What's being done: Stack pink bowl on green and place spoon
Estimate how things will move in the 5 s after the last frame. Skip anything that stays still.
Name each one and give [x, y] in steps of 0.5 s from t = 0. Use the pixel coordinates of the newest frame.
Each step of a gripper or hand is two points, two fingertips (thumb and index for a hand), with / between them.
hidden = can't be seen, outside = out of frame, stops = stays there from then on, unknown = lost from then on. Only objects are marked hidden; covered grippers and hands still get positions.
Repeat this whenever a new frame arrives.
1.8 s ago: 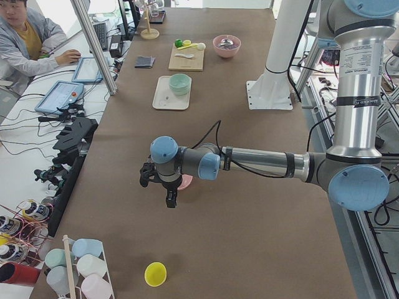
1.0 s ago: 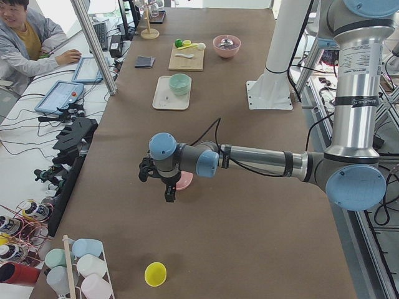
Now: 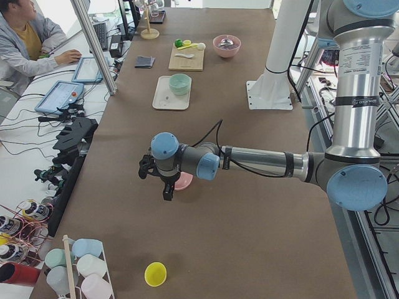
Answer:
small pink bowl: [178, 180] [178, 180] [178, 180] [178, 180] [179, 177] [179, 173] [170, 124] [171, 103] [175, 91] [179, 79] [181, 76]
left gripper: [167, 200]/[168, 196] [164, 199]/[166, 196] [167, 197]/[168, 193] [170, 195]/[171, 191] [170, 190]/[172, 187] [171, 185]/[172, 183] [160, 134]/[162, 133] [163, 112]/[164, 111] [169, 99]/[171, 98] [175, 86]/[177, 85] [175, 85]/[177, 83]
right gripper: outside outside outside [191, 10]/[192, 8] [191, 13]/[192, 11] [191, 17]/[191, 15] [188, 22]/[189, 21] [187, 27]/[188, 25] [186, 31]/[187, 29] [185, 35]/[186, 33] [184, 40]/[184, 38]
hand on the left: [75, 52]/[81, 54] [75, 52]/[82, 54] [75, 52]/[82, 54] [75, 52]/[82, 54] [63, 44]/[69, 46] [50, 36]/[55, 38] [24, 43]/[31, 46] [20, 54]/[26, 57] [22, 65]/[28, 68] [24, 76]/[30, 79] [24, 79]/[31, 83]

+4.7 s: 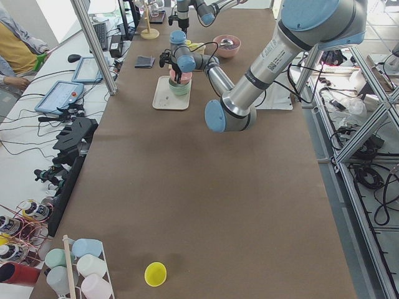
left gripper: [177, 82]/[179, 81] [175, 86]/[177, 84] [172, 89]/[174, 87] [170, 93]/[172, 91] [165, 99]/[167, 96] [160, 105]/[162, 102] [158, 114]/[159, 110] [157, 123]/[158, 120] [156, 132]/[157, 129] [158, 148]/[159, 145] [161, 165]/[162, 162]
right gripper: [185, 37]/[185, 34] [183, 42]/[184, 39] [182, 47]/[183, 45] [181, 52]/[182, 50] [178, 52]/[179, 50] [175, 52]/[176, 50] [173, 47]/[173, 45] [171, 39]/[172, 37] [169, 31]/[170, 29] [171, 24]/[172, 23] [174, 18]/[175, 17]

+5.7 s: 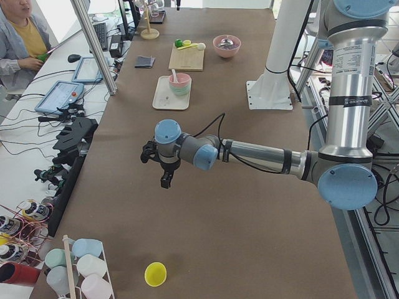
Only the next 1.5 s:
hand on the left: [39, 60]/[44, 63] [41, 58]/[46, 60] [36, 53]/[42, 55] [33, 50]/[39, 52]

